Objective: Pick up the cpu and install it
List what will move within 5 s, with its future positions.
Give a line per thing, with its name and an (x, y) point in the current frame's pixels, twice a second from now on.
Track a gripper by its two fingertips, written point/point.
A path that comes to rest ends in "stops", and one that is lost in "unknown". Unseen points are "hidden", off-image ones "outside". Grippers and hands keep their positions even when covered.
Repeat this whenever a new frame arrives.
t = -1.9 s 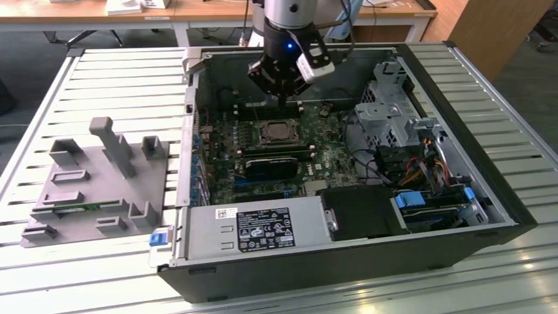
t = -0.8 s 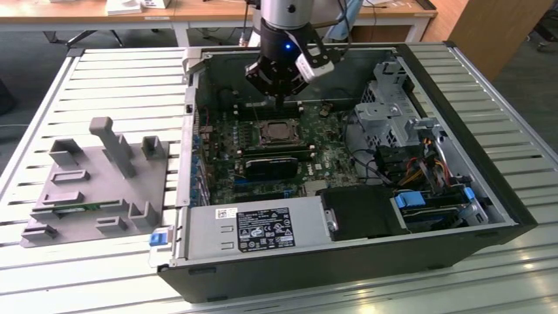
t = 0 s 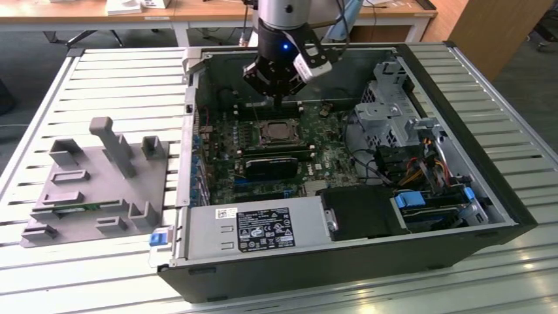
gripper: (277, 115)/(277, 115) (276, 115)/(276, 115) (275, 115)/(275, 115) (272, 115)/(271, 115) (267, 116)/(267, 116) (260, 114)/(260, 114) (257, 114)/(257, 114) (254, 115)/(254, 115) (251, 116)/(251, 116) stops

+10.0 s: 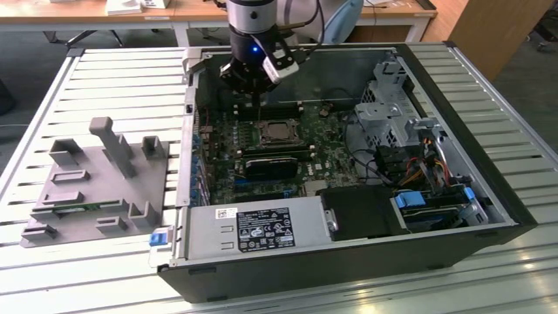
metal CPU socket lever: (260, 111) (267, 113) (273, 114) stops

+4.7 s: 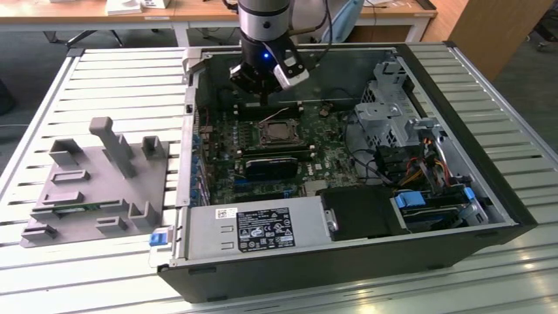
gripper: (264, 109)/(264, 109) (265, 109)/(264, 109) (267, 110)/(266, 110) (271, 111)/(271, 111) (272, 112)/(272, 112) (273, 113)/(273, 113) (275, 114)/(275, 114) (276, 114)/(276, 114) stops

